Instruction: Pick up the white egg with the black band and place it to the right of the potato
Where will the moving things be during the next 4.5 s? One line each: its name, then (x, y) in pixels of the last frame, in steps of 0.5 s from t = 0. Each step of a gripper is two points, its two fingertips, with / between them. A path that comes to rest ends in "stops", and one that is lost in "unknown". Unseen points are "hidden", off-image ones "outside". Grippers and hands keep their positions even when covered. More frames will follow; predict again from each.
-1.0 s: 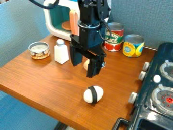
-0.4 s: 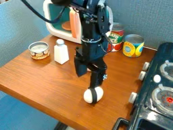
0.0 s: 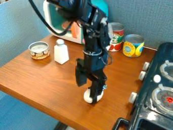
white egg with black band: (94, 95) (94, 94) (94, 94) (93, 90) (104, 75) (113, 70) (117, 68) (115, 67) (113, 68) (112, 66)
black robot gripper: (82, 84)/(95, 101) (84, 88)/(96, 103) (86, 93)/(98, 104) (86, 93)/(97, 101) (96, 79)/(108, 85) (105, 75)/(118, 80) (109, 73)/(122, 77) (106, 72)/(119, 77) (101, 73)/(116, 78) (82, 62)/(100, 67)

